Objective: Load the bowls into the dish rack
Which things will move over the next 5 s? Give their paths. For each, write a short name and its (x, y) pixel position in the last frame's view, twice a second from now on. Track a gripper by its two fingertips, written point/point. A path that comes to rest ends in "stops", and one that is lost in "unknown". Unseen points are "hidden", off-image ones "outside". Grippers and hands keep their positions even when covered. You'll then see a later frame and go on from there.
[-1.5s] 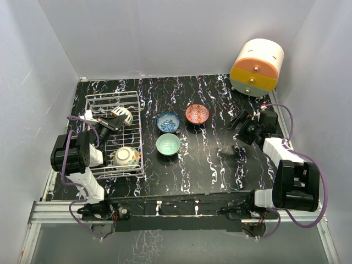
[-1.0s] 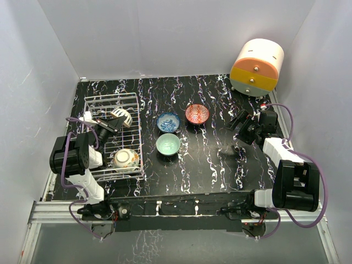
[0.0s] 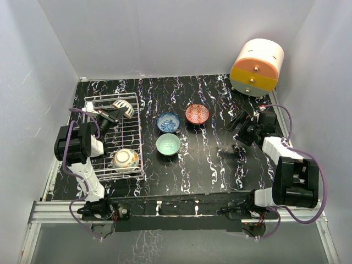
white striped bowl: (123, 109) (122, 110) (120, 112) (118, 113) (114, 113) (112, 113) (113, 114) (112, 116) (110, 119) (102, 133) (100, 145)
robot's left gripper: (127, 108)/(127, 108) (128, 117)/(128, 116) (123, 122)/(126, 118) (119, 120)/(124, 114) (110, 128)/(119, 119) (100, 117)/(112, 108) (108, 106)/(123, 104) (106, 106)/(121, 105) (101, 111)/(116, 109) (95, 130)/(110, 125) (91, 136)/(108, 127)

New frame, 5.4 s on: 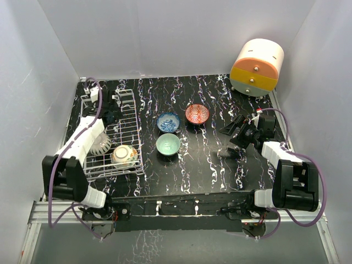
white striped bowl: (100, 145) (99, 149) (98, 155) (98, 160) (98, 163) (98, 163) hidden hidden hidden (98, 163) (98, 163)
mint green bowl: (168, 145) (168, 145) (168, 145) (168, 145) (168, 145) (168, 145) (168, 145) (168, 144) (167, 143) hidden (125, 111)
robot's left gripper: (98, 124)/(114, 117) (98, 130)/(112, 121) (97, 139)/(110, 129) (96, 147)/(109, 136) (100, 126)/(117, 116) (157, 128)/(175, 136) (169, 143)/(182, 153) (172, 145)/(180, 151) (174, 146)/(175, 147) (177, 137)/(180, 138) (135, 107)/(137, 107)

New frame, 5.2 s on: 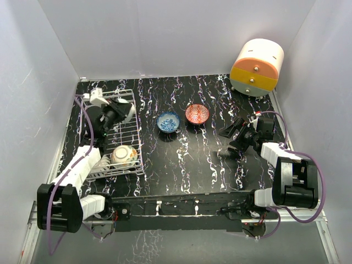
mint green bowl: (125, 111) (121, 116) (121, 117) (117, 121) (114, 125) (116, 119) (121, 112) (124, 111) (125, 114) (123, 115) (124, 121)
robot's left gripper: (129, 104)/(130, 103) (122, 108)/(122, 107) (120, 109)/(120, 108) (116, 113)/(116, 112) (112, 117)/(113, 116) (111, 107)/(111, 105) (124, 102)/(124, 101) (124, 102)/(124, 101) (121, 112)/(121, 107) (115, 114)/(118, 106) (110, 123)/(116, 114)

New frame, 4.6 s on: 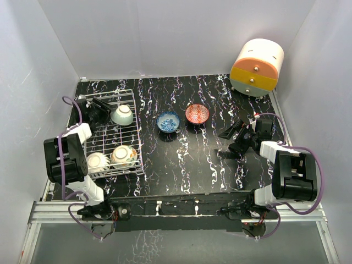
mint green bowl: (122, 115) (124, 123) (125, 125) (125, 125) (122, 128) (115, 135) (107, 141) (98, 143) stops
robot's left gripper: (113, 114)/(116, 107) (108, 124)/(114, 114) (109, 106)/(121, 99) (114, 116)/(127, 112) (115, 120)/(129, 117) (111, 122)/(124, 120) (98, 136)/(111, 132) (87, 141)/(102, 134) (83, 139)/(102, 130) (113, 110)/(134, 110) (161, 122)/(175, 135)

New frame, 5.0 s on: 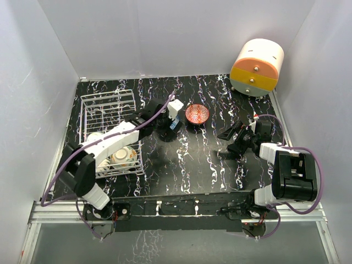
blue patterned bowl: (168, 123) hidden hidden hidden hidden (123, 109) (126, 111) (124, 116) (119, 120) (120, 116) (121, 111)
robot's left gripper: (161, 122)/(175, 134) (168, 126)/(180, 139) (170, 128)/(178, 136) (174, 128)/(175, 129) (156, 98)/(157, 99) (125, 103)/(125, 102) (126, 102)/(126, 101) (127, 107)/(127, 106) (120, 113)/(120, 112) (119, 107)/(119, 106) (119, 103)/(119, 102)

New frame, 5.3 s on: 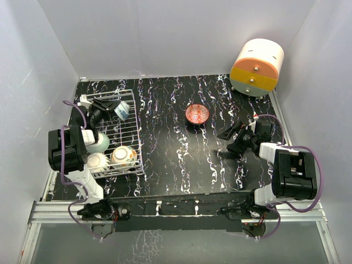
blue patterned bowl: (122, 111) (120, 112) (121, 114) (122, 118) (123, 119) (124, 121) (123, 125) (123, 132) (123, 138) (123, 138) hidden
robot's left gripper: (120, 104)/(120, 101) (118, 108)/(118, 105) (114, 113)/(116, 108) (111, 124)/(117, 113) (101, 109)/(110, 99) (119, 109)/(133, 104) (119, 110)/(133, 107) (118, 122)/(132, 118) (115, 131)/(130, 127) (125, 113)/(143, 111) (175, 110)/(191, 121)

